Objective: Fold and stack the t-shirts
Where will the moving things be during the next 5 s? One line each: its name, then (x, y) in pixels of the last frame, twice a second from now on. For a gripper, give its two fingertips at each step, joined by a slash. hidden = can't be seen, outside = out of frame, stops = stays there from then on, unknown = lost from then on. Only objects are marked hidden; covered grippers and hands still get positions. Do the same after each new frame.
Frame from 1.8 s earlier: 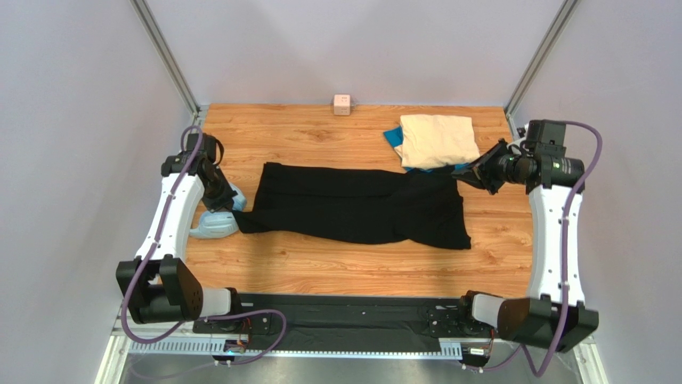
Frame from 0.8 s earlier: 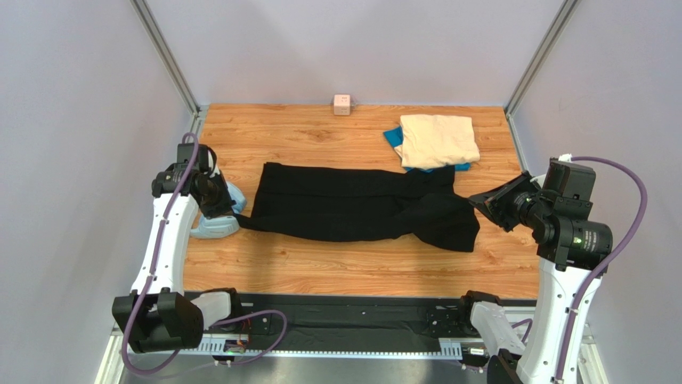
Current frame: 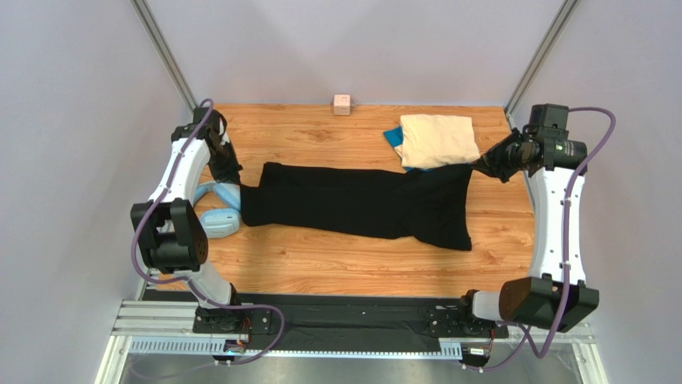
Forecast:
robot's left gripper: (239, 183)/(239, 183) (259, 177)/(259, 177) (267, 187)/(267, 187) (259, 200)/(259, 200) (245, 199)/(245, 199) (249, 211)/(249, 211) (254, 196)/(254, 196) (256, 194)/(256, 194) (256, 186)/(256, 186) stops
robot's right gripper: (473, 166)/(473, 166) (467, 160)/(467, 160) (466, 162)/(466, 162) (465, 188)/(465, 188) (468, 210)/(468, 210) (467, 202)/(467, 202) (467, 182)/(467, 182) (467, 175)/(467, 175) (468, 166)/(468, 166) (466, 165)/(466, 165) (462, 165)/(467, 170)

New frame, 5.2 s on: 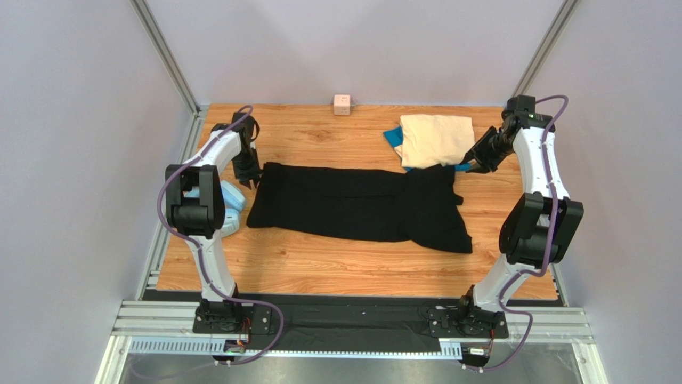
black t-shirt: (362, 204) (362, 204) (362, 204) (359, 208) (351, 217) stops
robot's left gripper: (252, 188)/(255, 187) (263, 187)/(267, 186) (295, 206)/(295, 206) (291, 213)/(291, 213) (276, 234)/(276, 234) (279, 231)/(279, 231) (325, 221)/(325, 221) (335, 248)/(335, 248) (334, 249)/(334, 249) (330, 254)/(330, 254) (340, 217)/(340, 217)
robot's right gripper: (462, 165)/(467, 170) (455, 172)/(461, 178) (430, 202)/(435, 206) (437, 215)/(437, 215) (441, 222)/(441, 222) (439, 222)/(441, 223) (438, 250)/(441, 251) (442, 246)/(442, 246) (445, 240)/(445, 240) (447, 228)/(447, 228) (450, 180)/(451, 180)

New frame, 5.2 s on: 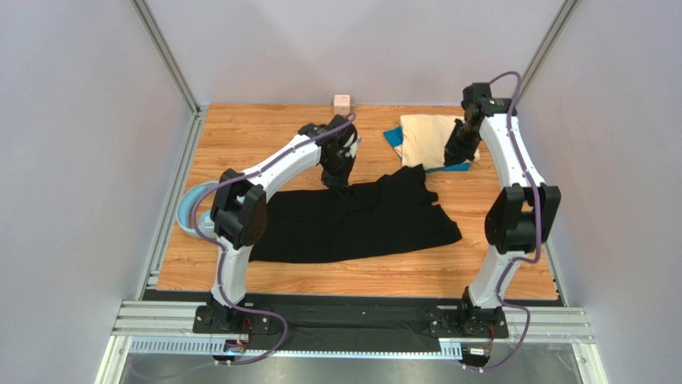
black t-shirt: (347, 221) (347, 222) (347, 223) (347, 224) (347, 222) (347, 220) (345, 220) (336, 225) (315, 222) (319, 216) (324, 214)
robot's left gripper: (345, 196)/(345, 196) (343, 192)/(343, 192) (335, 206)/(335, 206) (330, 207)/(330, 207) (330, 195)/(330, 195) (330, 190)/(330, 190) (306, 211)/(306, 211) (298, 247)/(298, 247) (294, 261)/(294, 261) (321, 248)/(321, 248) (337, 219)/(337, 219)
robot's right gripper: (445, 165)/(446, 165) (405, 171)/(407, 172) (407, 183)/(407, 183) (409, 183)/(409, 183) (421, 184)/(421, 184) (421, 171)/(422, 171) (409, 216)/(410, 216) (404, 221)/(404, 221) (356, 189)/(356, 189) (352, 172)/(358, 174) (354, 147)/(361, 151)

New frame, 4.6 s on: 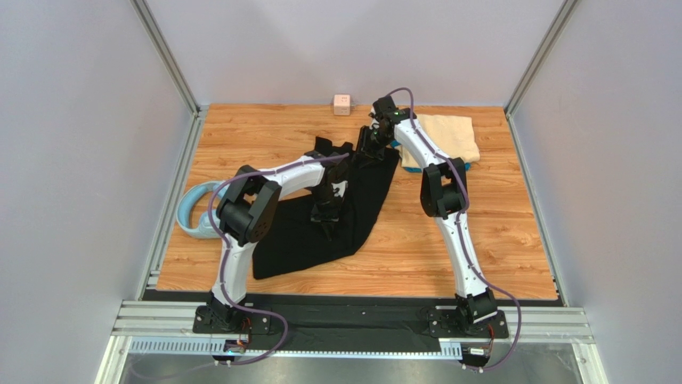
black t-shirt: (324, 214) (324, 214) (320, 210) (317, 210) (317, 210) (325, 203) (332, 197) (332, 198) (328, 206) (325, 211) (325, 211)
robot's left gripper: (331, 239)/(331, 239) (328, 220)/(328, 220) (298, 254)/(298, 254) (306, 267)/(306, 267) (329, 267)/(329, 267) (362, 245)/(362, 245) (325, 232)/(325, 232) (318, 241)/(318, 241) (306, 264)/(306, 264) (293, 230)/(301, 230) (276, 263)/(287, 262)
robot's right gripper: (353, 164)/(360, 167) (358, 144)/(365, 148) (371, 195)/(378, 197) (358, 186)/(358, 186) (354, 161)/(354, 161) (357, 152)/(361, 155) (366, 157)/(371, 160) (362, 242)/(362, 242) (369, 257)/(370, 258) (370, 243)/(378, 243) (380, 267)/(392, 267)

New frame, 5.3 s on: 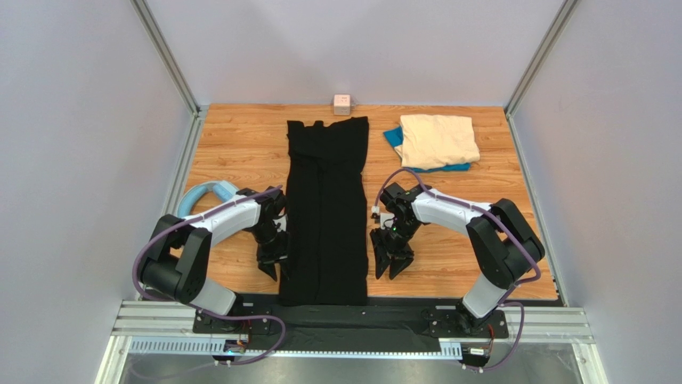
black t-shirt: (325, 211) (325, 211) (325, 211) (325, 211) (325, 211) (324, 209) (325, 196) (327, 180) (327, 175) stops
robot's left gripper: (278, 279)/(288, 277) (274, 286)/(285, 284) (276, 285)/(286, 283) (277, 288)/(287, 286) (283, 288)/(283, 288) (285, 275)/(285, 275) (292, 254)/(292, 254) (301, 211)/(301, 211) (301, 194)/(301, 194) (298, 187)/(298, 187) (297, 182)/(297, 182)
robot's right gripper: (377, 278)/(389, 278) (367, 293)/(380, 293) (358, 294)/(371, 293) (351, 298)/(366, 297) (355, 296)/(357, 296) (360, 287)/(360, 287) (357, 248)/(357, 248) (352, 201)/(352, 201) (351, 188)/(351, 188) (355, 186)/(355, 186) (346, 174)/(352, 176)

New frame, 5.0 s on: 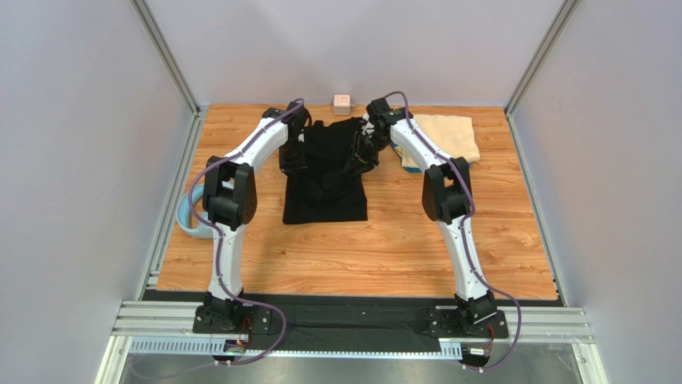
black t-shirt: (326, 173) (326, 171) (326, 172) (326, 172) (326, 172) (326, 172) (326, 176) (331, 190) stops
robot's left gripper: (297, 181)/(297, 181) (293, 171)/(293, 171) (293, 170)/(293, 170) (317, 209)/(317, 209) (318, 191)/(318, 191) (316, 181)/(316, 181) (299, 167)/(299, 167) (300, 174)/(300, 174) (286, 201)/(292, 201) (289, 231)/(296, 228) (291, 238)/(298, 235)
robot's right gripper: (346, 172)/(351, 175) (350, 157)/(350, 158) (360, 161)/(363, 164) (349, 178)/(352, 180) (336, 207)/(336, 207) (342, 218)/(342, 218) (340, 223)/(340, 223) (351, 239)/(351, 239) (364, 205)/(371, 207) (378, 226)/(390, 231) (370, 233)/(382, 239)

